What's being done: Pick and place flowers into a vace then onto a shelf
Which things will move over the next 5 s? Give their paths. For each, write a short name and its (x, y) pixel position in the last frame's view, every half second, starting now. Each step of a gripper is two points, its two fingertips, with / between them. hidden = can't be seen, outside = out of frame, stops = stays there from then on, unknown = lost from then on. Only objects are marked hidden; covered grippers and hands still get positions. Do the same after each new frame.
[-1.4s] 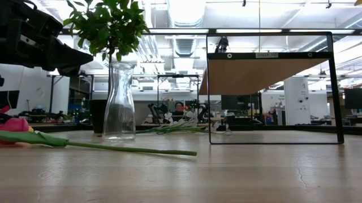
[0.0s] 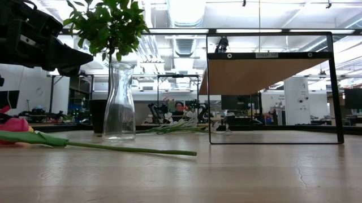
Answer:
robot's right gripper: outside outside outside outside outside outside outside outside outside outside/(283, 11) (304, 7)/(291, 18)

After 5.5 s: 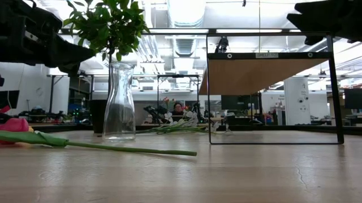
robot's left gripper: (93, 57)/(92, 57) (101, 32)/(95, 21) (123, 43)/(121, 35) (141, 60)/(146, 53) (155, 70)/(163, 68) (159, 92)/(167, 93) (156, 106)/(164, 109) (154, 112)/(162, 115) (154, 117)/(162, 120) (146, 125)/(155, 128) (149, 127)/(155, 129)
robot's right gripper: (295, 8)/(288, 16) (292, 12)/(286, 19) (290, 15)/(284, 23) (292, 10)/(286, 18) (294, 2)/(287, 11) (292, 6)/(286, 15) (292, 9)/(285, 18) (291, 11)/(284, 20) stops

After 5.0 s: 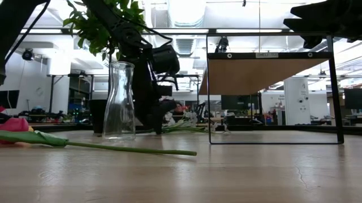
white flower bunch: (179, 125) (174, 125) (165, 116) (158, 92) (150, 69) (150, 38) (131, 14) (130, 14) (129, 21) (128, 28) (128, 31)
clear glass vase: (120, 103) (120, 103) (120, 103) (120, 103) (120, 103) (120, 103) (120, 103) (119, 103) (116, 103) (111, 103) (111, 103)
robot's left gripper: (149, 127)/(155, 129) (151, 127)/(151, 127) (152, 111)/(152, 111) (143, 93)/(143, 93) (131, 68)/(131, 68) (138, 46)/(138, 46) outside outside (135, 3)/(135, 3) (133, 16)/(133, 16) (135, 22)/(134, 20)

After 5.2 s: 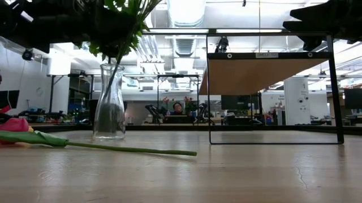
white flower bunch: (128, 33) (124, 39) (120, 43) (122, 44) (124, 45) stops
long-stemmed tulip with green leaves: (71, 143) (71, 143) (71, 143) (71, 143) (71, 143) (71, 143) (71, 143) (71, 143) (71, 143) (73, 143) (78, 144)
robot's left gripper: (136, 23)/(133, 18) (136, 36)/(128, 24) (122, 36)/(114, 20) (100, 46)/(96, 28) (51, 70)/(64, 56) outside/(22, 67) outside outside outside outside outside
robot's right gripper: (290, 14)/(283, 23) (290, 15)/(283, 24) (290, 16)/(283, 25) (290, 16)/(283, 25) (290, 16)/(283, 25) (291, 9)/(285, 19) outside/(289, 5) stops

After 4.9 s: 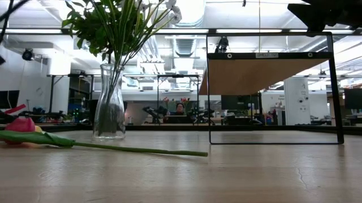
red tulip: hidden (17, 80) (41, 37) (58, 29) (78, 20) (88, 20) (104, 17) (110, 18) (108, 24) (104, 32) (102, 36)
robot's left gripper: outside outside (32, 31)/(32, 31) (77, 0)/(77, 0) outside outside outside outside outside (115, 2)/(115, 2) (113, 0)/outside

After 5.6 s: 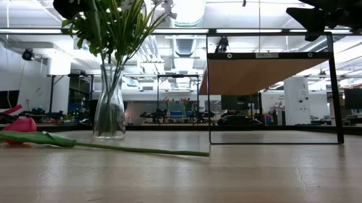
red tulip: (100, 41) (99, 42) (98, 44) (98, 44) (99, 44) (99, 44) (105, 44) (106, 44) (102, 44) stops
pink tulip: (19, 130) (19, 130) (19, 130) (19, 130) (19, 130) (19, 130) (19, 130) (20, 130) (25, 130) (32, 130) (31, 130)
long-stemmed tulip with green leaves: (79, 144) (79, 144) (79, 144) (79, 144) (79, 144) (79, 144) (79, 144) (80, 144) (84, 144) (89, 144) (89, 144)
robot's left gripper: (104, 4)/outside outside outside (58, 1)/outside (23, 25)/(34, 8) outside outside outside outside/(10, 131) outside/(4, 147) outside

